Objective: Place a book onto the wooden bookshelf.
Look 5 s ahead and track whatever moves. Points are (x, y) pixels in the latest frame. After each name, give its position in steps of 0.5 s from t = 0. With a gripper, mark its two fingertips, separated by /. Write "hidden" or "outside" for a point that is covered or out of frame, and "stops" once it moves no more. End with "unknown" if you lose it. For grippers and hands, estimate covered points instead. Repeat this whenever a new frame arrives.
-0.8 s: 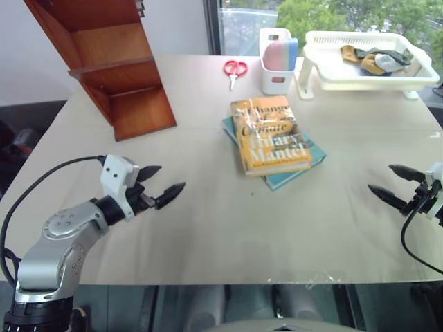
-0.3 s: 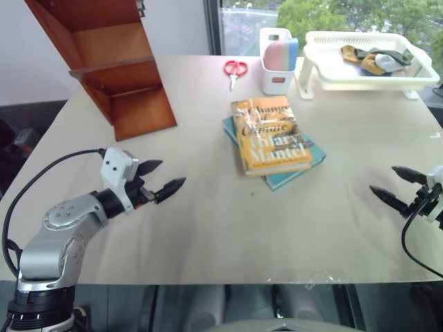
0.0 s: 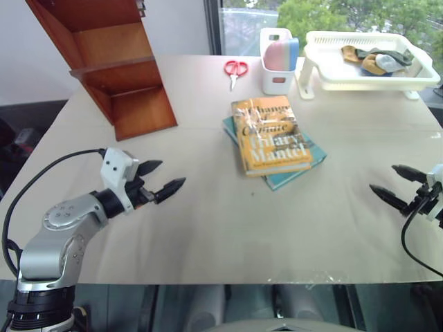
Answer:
orange book: (270, 136) (270, 136) (260, 136) (245, 154) (227, 183) (225, 188) (228, 187) (233, 186) (237, 162) (243, 97) (215, 30)
teal book: (273, 140) (273, 140) (265, 141) (252, 159) (238, 187) (237, 193) (240, 193) stops
left gripper: (163, 161)/(186, 178) (143, 130)/(163, 153) (122, 137)/(134, 167) (111, 145)/(122, 178) (109, 155)/(122, 186) (144, 183)/(155, 197) (189, 205)/(196, 198) (199, 212)/(202, 205) (197, 192)/(197, 186) (197, 116)/(200, 116) (174, 30)/(177, 36)
right gripper: (391, 166)/(369, 185) (363, 134)/(342, 145) (320, 135)/(302, 142) (293, 148)/(280, 159) (276, 170)/(269, 191) (296, 169)/(292, 198) (316, 168)/(318, 210) (324, 165)/(325, 209) (325, 158)/(325, 201) (356, 117)/(362, 149) (383, 87)/(398, 109)

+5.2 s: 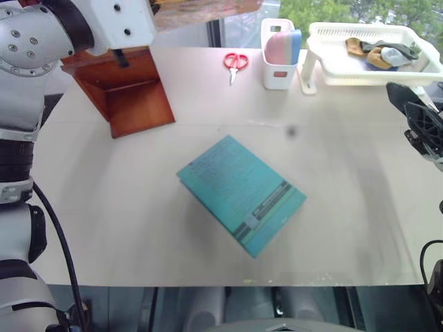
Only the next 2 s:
orange book: (194, 7) (142, 37) (114, 43) (122, 46) (119, 47)
left gripper: (158, 0)/(161, 7) (122, 32)/(123, 46) (93, 37)/(97, 53) (78, 35)/(83, 59) (124, 84)/(151, 117)
right gripper: (388, 83)/(406, 104) (404, 63)/(436, 85) (398, 57)/(430, 80) (392, 57)/(420, 78) (374, 113)/(383, 134)

